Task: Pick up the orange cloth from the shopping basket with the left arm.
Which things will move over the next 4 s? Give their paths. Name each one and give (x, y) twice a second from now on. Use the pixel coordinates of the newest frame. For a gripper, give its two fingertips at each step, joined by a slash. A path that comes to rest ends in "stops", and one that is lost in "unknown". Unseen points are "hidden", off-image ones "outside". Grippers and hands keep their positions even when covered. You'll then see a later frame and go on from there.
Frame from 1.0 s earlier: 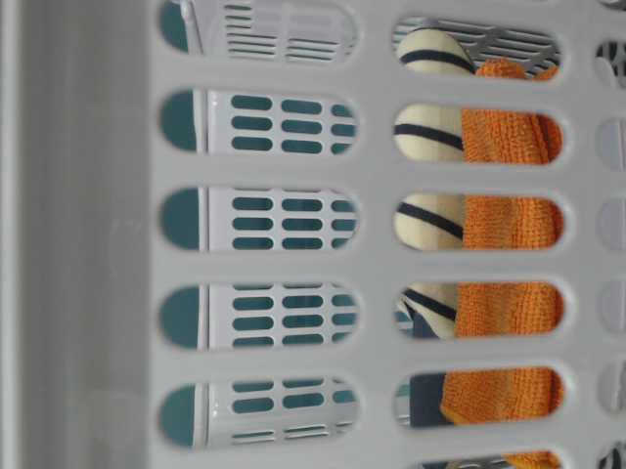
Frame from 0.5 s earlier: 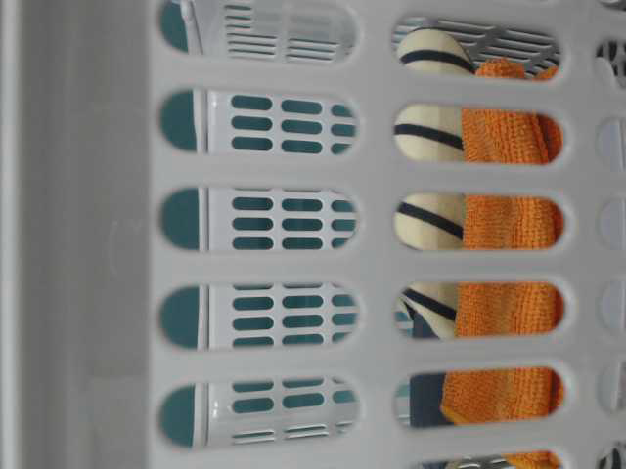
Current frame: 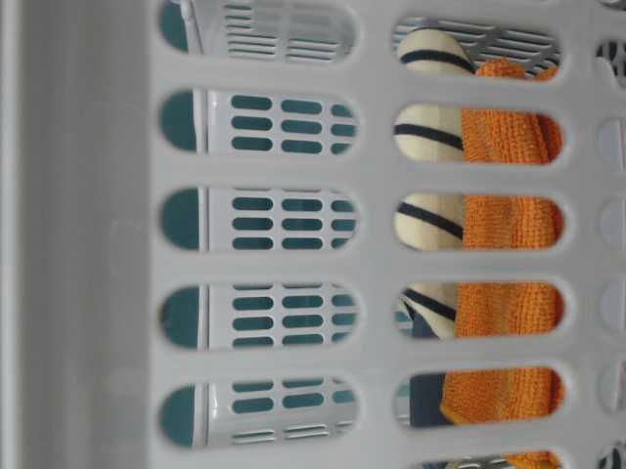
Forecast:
orange cloth: (509, 269) (510, 270) (512, 271) (486, 272) (348, 276) (266, 278) hidden hidden hidden
robot gripper: outside outside outside (529, 298)/(524, 271) (383, 296)/(379, 282) (296, 295)/(293, 288) outside outside outside

